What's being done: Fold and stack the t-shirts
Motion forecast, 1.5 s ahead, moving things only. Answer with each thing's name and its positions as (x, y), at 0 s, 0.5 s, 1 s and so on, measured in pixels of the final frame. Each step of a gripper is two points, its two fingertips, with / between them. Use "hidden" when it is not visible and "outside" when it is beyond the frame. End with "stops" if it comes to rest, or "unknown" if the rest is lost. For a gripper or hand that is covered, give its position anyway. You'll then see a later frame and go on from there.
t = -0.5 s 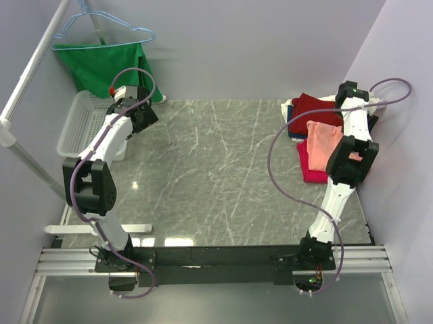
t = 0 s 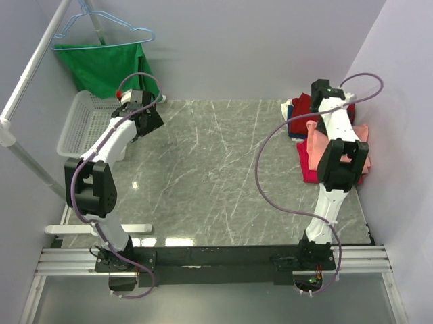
robot's left gripper: (138, 137)/(157, 126) (149, 137)/(169, 128) (158, 143)/(180, 137) (161, 148)/(184, 143)
robot's right gripper: (330, 136)/(341, 140) (283, 126)/(295, 131) (253, 146)/(265, 147) (243, 160)/(254, 159)

